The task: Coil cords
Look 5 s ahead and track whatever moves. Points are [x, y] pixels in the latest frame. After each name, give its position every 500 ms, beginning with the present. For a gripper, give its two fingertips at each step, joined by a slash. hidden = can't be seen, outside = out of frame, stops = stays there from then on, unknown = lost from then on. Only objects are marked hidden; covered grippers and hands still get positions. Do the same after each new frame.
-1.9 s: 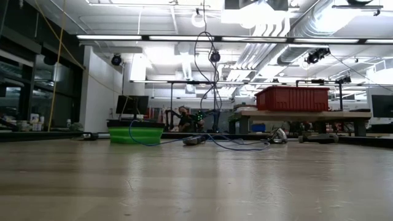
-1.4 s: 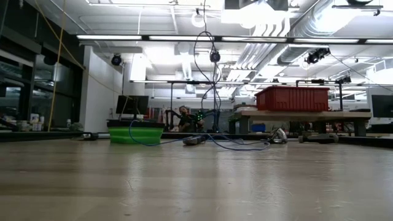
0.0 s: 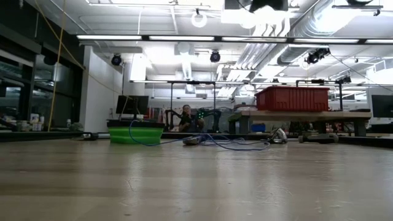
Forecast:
blue cable: [215, 129] [232, 122] [216, 126] [194, 130] [188, 129] [188, 126] [187, 123] stops
right gripper: [251, 12]/[254, 11] [274, 13]/[277, 13] outside outside outside outside outside outside outside outside outside

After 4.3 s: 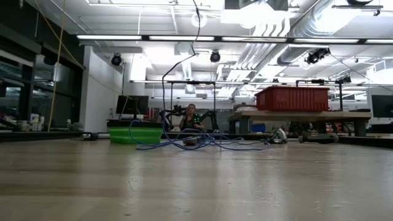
blue cable: [188, 122] [188, 122] [188, 122] [188, 122] [188, 122] [189, 122] [189, 122] [189, 122] [189, 122] [191, 122] [196, 123]

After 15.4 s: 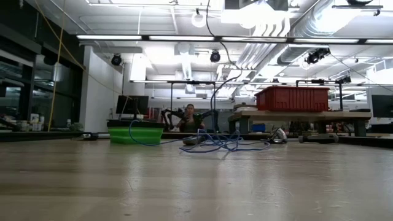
blue cable: [211, 123] [210, 123] [209, 118] [186, 114] [193, 114] [193, 114] [192, 115] [192, 115] [194, 114] [206, 112] [213, 110]

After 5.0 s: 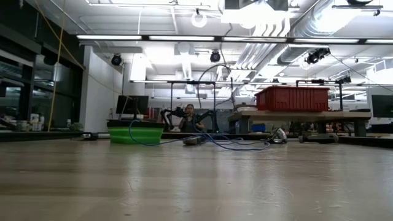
blue cable: [213, 110] [210, 110] [210, 110] [200, 109] [202, 109] [203, 109] [205, 109] [206, 108] [206, 107] [215, 109] [209, 114]

